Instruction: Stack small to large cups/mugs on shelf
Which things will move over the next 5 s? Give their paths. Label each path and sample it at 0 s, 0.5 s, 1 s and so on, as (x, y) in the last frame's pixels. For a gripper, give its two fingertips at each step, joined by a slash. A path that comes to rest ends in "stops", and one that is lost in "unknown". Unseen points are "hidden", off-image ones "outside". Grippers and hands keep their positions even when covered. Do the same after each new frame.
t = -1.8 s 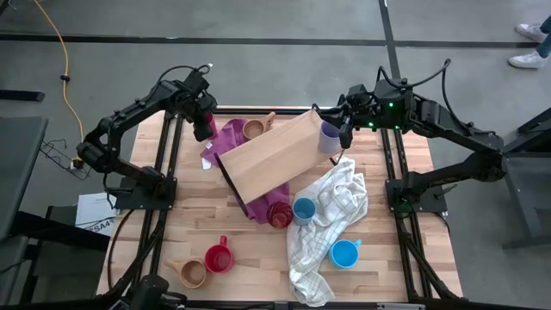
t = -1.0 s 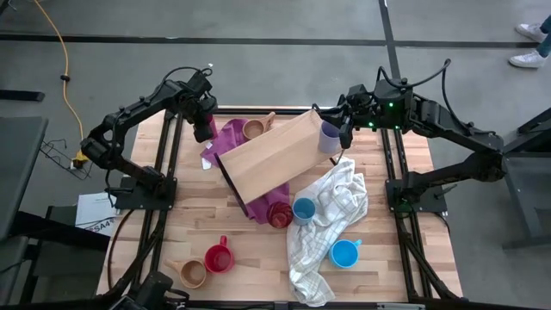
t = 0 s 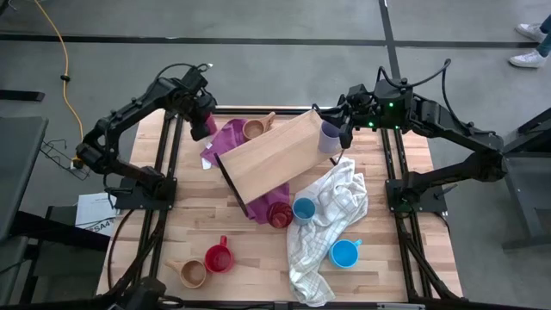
pink plastic tumbler: (206, 122) (201, 104) (227, 101) (249, 106) (261, 100) (273, 107) (276, 118) (267, 133) (268, 137) (270, 141) (271, 144)
robot's left gripper: (205, 122)/(205, 122) (199, 107)/(199, 107) (216, 103)/(216, 103) (240, 113)/(240, 113) (251, 107)/(251, 107) (263, 114)/(263, 114) (266, 124)/(266, 124) (258, 137)/(258, 137) (258, 142)/(258, 142) (263, 146)/(263, 146) (264, 145)/(264, 146)

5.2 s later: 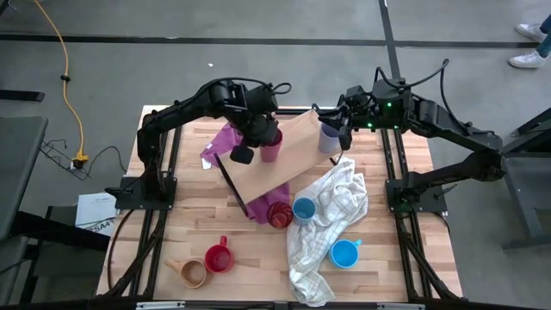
robot's left gripper: (264, 144)/(263, 147) (269, 142)/(268, 144) (276, 127)/(275, 130) (272, 88)/(272, 93) (228, 68)/(229, 73) (197, 76)/(197, 81) (169, 73)/(170, 77) (157, 90)/(159, 94) (185, 113)/(186, 116) (188, 115)/(189, 119) (188, 116)/(189, 120)
robot's right gripper: (319, 118)/(319, 115) (319, 118)/(319, 115) (314, 123)/(314, 121) (302, 132)/(302, 129) (286, 134)/(285, 131) (281, 136)/(281, 133) (271, 137)/(272, 134) (275, 140)/(275, 137) (277, 140)/(277, 137) (278, 147)/(278, 143) (276, 148)/(276, 143)

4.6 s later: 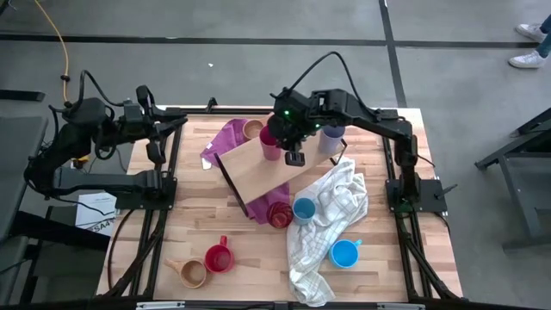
pink plastic tumbler: (271, 142) (271, 142) (271, 142) (271, 141) (272, 139) (274, 135) (276, 131) (289, 121) (301, 111) (310, 107) (312, 108)
robot's right gripper: (277, 148)/(276, 143) (276, 149)/(275, 143) (273, 151)/(272, 146) (273, 148)/(272, 142) (275, 145)/(275, 141) (275, 144)/(275, 144) (276, 137)/(276, 137) (292, 120)/(292, 120) (301, 113)/(301, 113) (307, 112)/(307, 112) (309, 111)/(309, 111)

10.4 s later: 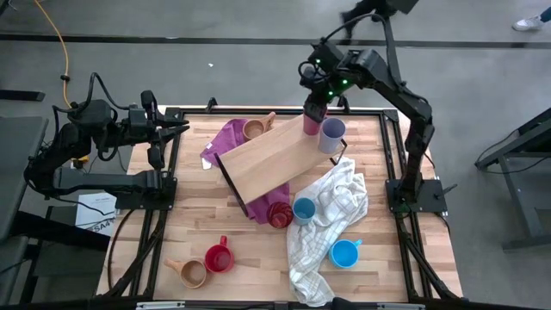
robot's left gripper: (190, 123)/(191, 126) (191, 134)/(191, 138) (188, 148)/(187, 152) (187, 149)/(186, 152) (185, 163)/(184, 166) (187, 167)/(186, 169) stops
robot's right gripper: (304, 107)/(306, 104) (299, 81)/(299, 77) (313, 95)/(312, 91) (312, 113)/(310, 110) (324, 171)/(323, 168) (335, 209)/(334, 207) (311, 221)/(311, 219) stops

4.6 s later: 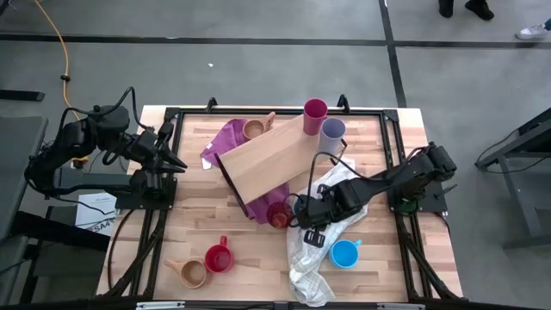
robot's right gripper: (309, 222)/(310, 220) (307, 221)/(308, 216) (304, 220)/(305, 215) (301, 223)/(302, 218) (301, 217)/(301, 215) (301, 217)/(301, 216) (302, 210)/(302, 210) (304, 200)/(304, 200) (305, 182)/(305, 182) (306, 163)/(306, 163) (308, 159)/(308, 159)

